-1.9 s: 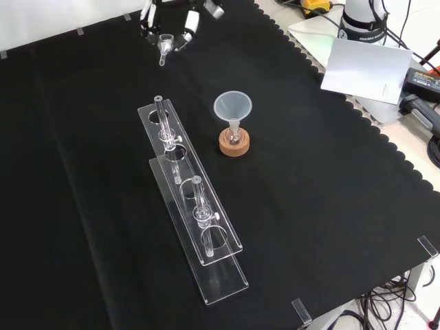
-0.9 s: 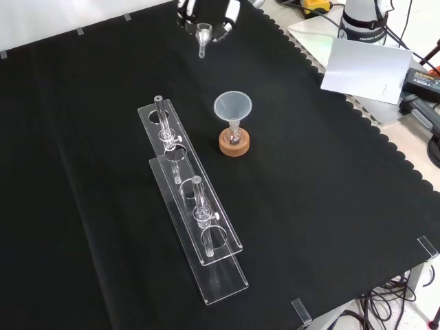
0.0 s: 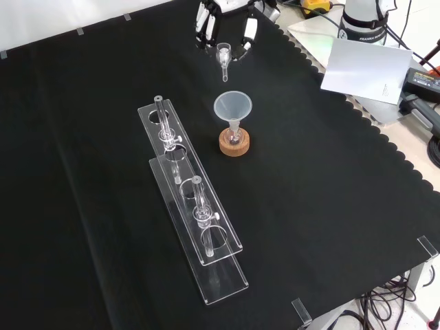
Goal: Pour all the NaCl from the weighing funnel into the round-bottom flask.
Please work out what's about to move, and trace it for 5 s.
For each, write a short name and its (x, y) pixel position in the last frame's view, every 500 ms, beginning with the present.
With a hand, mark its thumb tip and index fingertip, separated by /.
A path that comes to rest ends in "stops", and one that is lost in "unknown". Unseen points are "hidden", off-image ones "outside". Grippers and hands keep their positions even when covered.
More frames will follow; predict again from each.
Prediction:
glass weighing funnel: (224, 58) (227, 65) (226, 67) (226, 68) (226, 69) (227, 69) (227, 70) stops
white NaCl powder: (224, 56) (227, 63) (226, 66) (226, 68) (226, 68) (226, 69) (226, 69) (226, 70) (225, 71) (225, 73) (225, 76)
five-fingered robot hand: (233, 58)/(212, 52) (236, 64)/(214, 58) (235, 67)/(214, 60) (235, 67)/(214, 62) (235, 67)/(214, 62) (236, 68)/(214, 62) (236, 68)/(214, 63) (235, 68)/(213, 64) stops

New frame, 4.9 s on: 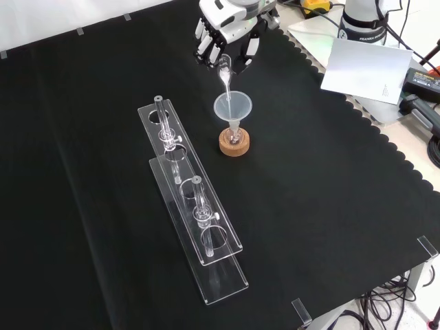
white NaCl powder: (225, 76) (225, 78) (226, 81) (228, 94) (234, 140) stops

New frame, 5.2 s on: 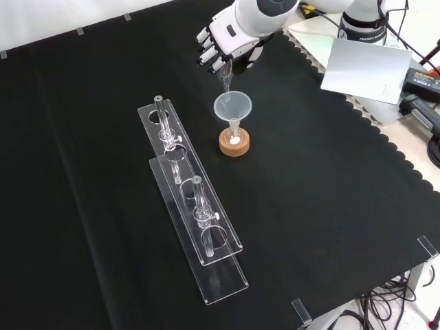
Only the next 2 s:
glass weighing funnel: (225, 76) (224, 74) (223, 71) (220, 66) (219, 63)
five-fingered robot hand: (234, 72)/(214, 72) (234, 70)/(213, 69) (232, 68)/(210, 65) (230, 64)/(207, 58) (229, 62)/(206, 54)

